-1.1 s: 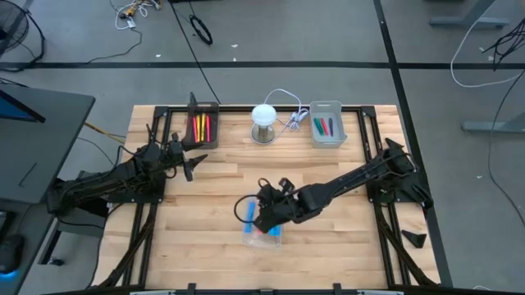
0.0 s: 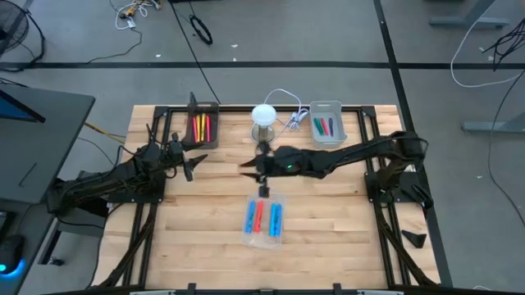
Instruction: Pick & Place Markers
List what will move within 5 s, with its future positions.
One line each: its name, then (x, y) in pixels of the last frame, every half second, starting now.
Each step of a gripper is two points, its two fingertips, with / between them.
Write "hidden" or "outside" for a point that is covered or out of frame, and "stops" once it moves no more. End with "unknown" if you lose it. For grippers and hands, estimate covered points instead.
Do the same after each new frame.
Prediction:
robot's right gripper: (238, 174)/(238, 167) (276, 146)/(278, 140) (310, 135)/(313, 130) (324, 139)/(326, 133) (329, 140)/(332, 135) stops

